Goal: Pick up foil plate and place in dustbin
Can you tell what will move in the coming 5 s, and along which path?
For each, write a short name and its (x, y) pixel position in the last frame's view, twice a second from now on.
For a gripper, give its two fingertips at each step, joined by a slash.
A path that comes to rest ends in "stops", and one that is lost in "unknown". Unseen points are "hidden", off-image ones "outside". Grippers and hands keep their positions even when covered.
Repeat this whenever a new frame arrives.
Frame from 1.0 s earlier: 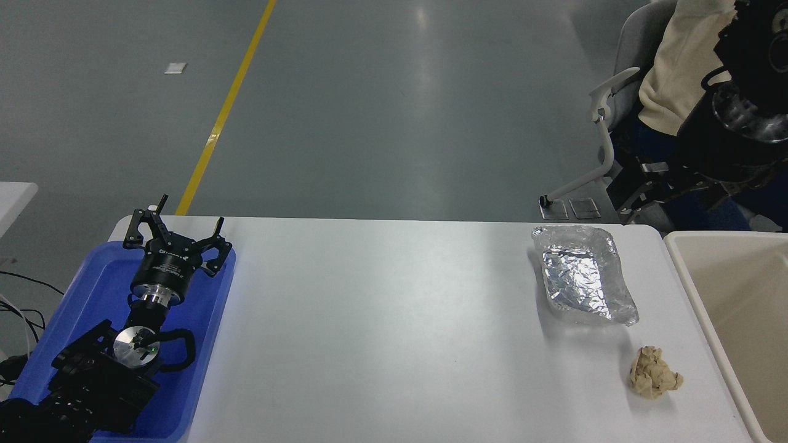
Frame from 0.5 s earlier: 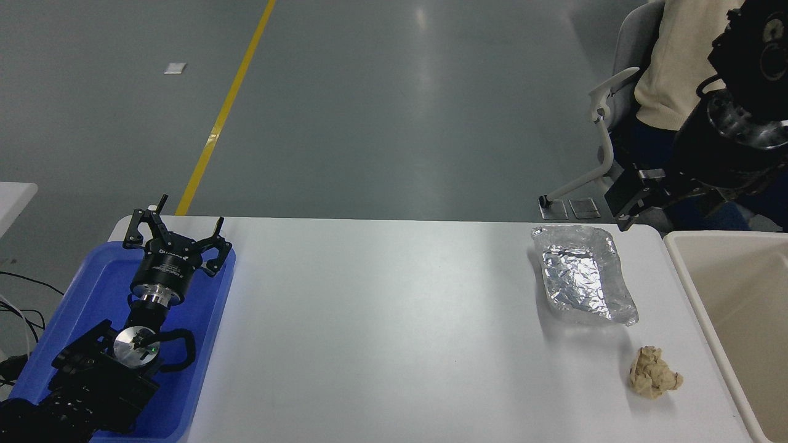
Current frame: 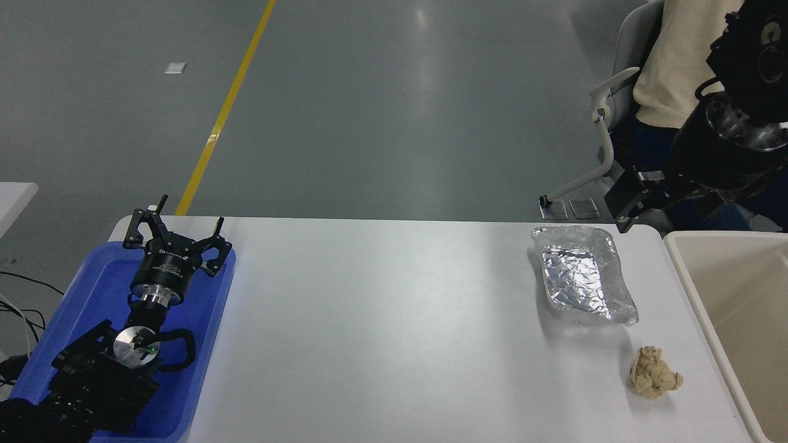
silver foil tray: (584, 274) (584, 274) (584, 274) (584, 274) (584, 274) (584, 274) (584, 274) (592, 267) (588, 269) (603, 250) (626, 224)
robot's right gripper: (624, 222)/(700, 210) (624, 228)/(698, 217) (604, 258)/(672, 251) (602, 280)/(657, 277) (612, 284)/(662, 286) (617, 280)/(664, 288) (621, 280)/(644, 284) (619, 288)/(619, 288) (602, 301)/(602, 301) (629, 270)/(629, 270) (664, 234)/(664, 234)

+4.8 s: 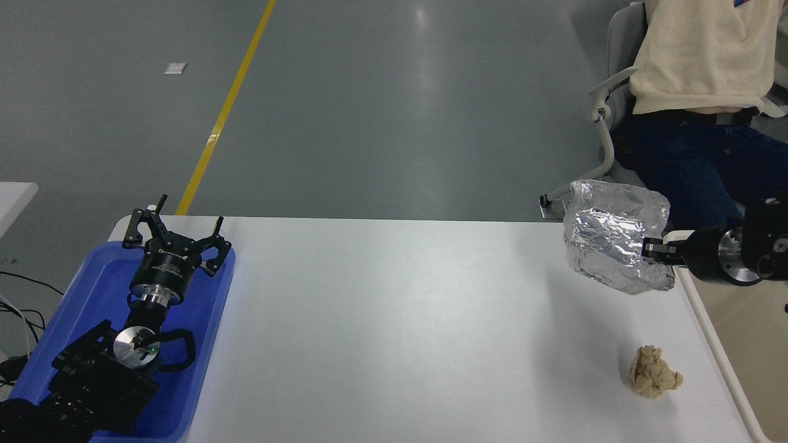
silver foil tray: (618, 235) (637, 208) (666, 187) (739, 188) hidden hidden hidden (786, 325) (753, 373) hidden hidden
robot's right gripper: (651, 252)/(651, 252) (682, 218)/(682, 218) (711, 194)/(711, 194) outside outside outside outside outside outside outside outside

